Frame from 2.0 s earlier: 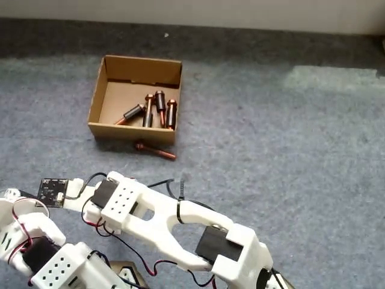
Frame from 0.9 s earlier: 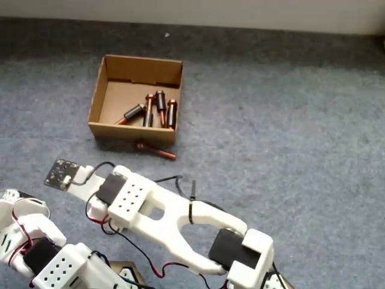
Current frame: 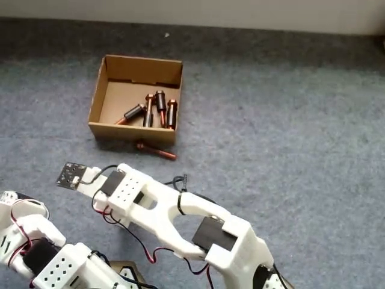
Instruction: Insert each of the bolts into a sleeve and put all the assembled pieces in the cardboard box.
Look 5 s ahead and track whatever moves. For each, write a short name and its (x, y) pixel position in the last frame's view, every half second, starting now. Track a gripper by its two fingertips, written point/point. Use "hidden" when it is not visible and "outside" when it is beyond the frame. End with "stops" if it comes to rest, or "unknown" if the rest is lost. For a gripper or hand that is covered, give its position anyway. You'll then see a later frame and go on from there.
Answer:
copper bolt: (155, 151) hidden (155, 151) (155, 151) (155, 151) (155, 151) (155, 151) (155, 151) (155, 153) (154, 160) (143, 166)
black sleeve: hidden hidden hidden hidden hidden (211, 167) (224, 168) (236, 169) (236, 169) (236, 170) (232, 172)
left gripper: (28, 219)/(33, 218) (28, 219)/(33, 218) (30, 217)/(35, 216) (31, 217)/(36, 216) (32, 216)/(37, 215) (58, 193)/(64, 192) (89, 170)/(101, 171) (117, 156)/(135, 155) (133, 154)/(152, 152) (143, 148)/(156, 148) (135, 154)/(145, 152)
right gripper: (123, 208)/(130, 193) (142, 182)/(151, 168) (181, 188)/(196, 176) (187, 186)/(200, 177) (188, 182)/(197, 175) (202, 174)/(213, 169) (218, 172)/(230, 169) (230, 172)/(242, 170) (230, 172)/(242, 171) (230, 173)/(242, 172) (226, 174)/(238, 173)

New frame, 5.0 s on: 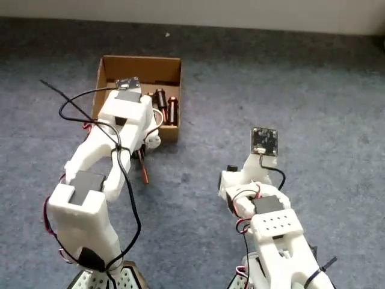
copper bolt: (143, 166) (134, 153) (124, 128) (144, 142) (153, 153) (161, 164) (169, 172) (173, 164) (177, 156) (152, 107) (143, 104)
black sleeve: (232, 172) (204, 177) (179, 184) (163, 188) (165, 186) (167, 184) (169, 180) (174, 169) (178, 159) (153, 108) (143, 107)
left gripper: (135, 154)/(144, 152) (126, 138)/(137, 137) (118, 123)/(131, 121) (138, 137)/(151, 136) (146, 150)/(160, 150) (154, 162)/(168, 164) (155, 173)/(169, 175) (128, 178)/(141, 178) (102, 183)/(114, 181) (96, 184)/(108, 182) (98, 183)/(108, 182)
right gripper: (226, 175)/(238, 173) (196, 179)/(210, 175) (171, 186)/(184, 177) (156, 190)/(168, 181) (158, 188)/(171, 179) (161, 186)/(174, 177) (164, 181)/(176, 173) (166, 170)/(180, 163) (169, 158)/(184, 154) (144, 109)/(159, 103) (141, 111)/(155, 106)

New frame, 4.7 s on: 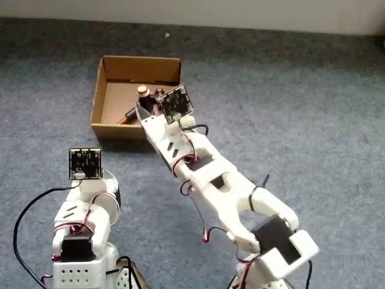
copper bolt: (145, 102) (141, 105) (137, 109) stops
black sleeve: (146, 102) (141, 109) (136, 117) stops
copper bolt with black sleeve: (132, 113) (127, 111) (121, 109) stops
left gripper: (96, 184)/(108, 182) (99, 183)/(108, 182) (102, 183)/(108, 182) (102, 183)/(108, 182) (103, 185)/(109, 184) (103, 199)/(109, 198) (103, 221)/(109, 221) stops
right gripper: (137, 104)/(153, 98) (145, 116)/(156, 111) (153, 129)/(159, 125) (181, 154)/(186, 152) (204, 172)/(209, 171) (212, 188)/(216, 186) (216, 213)/(221, 210) stops

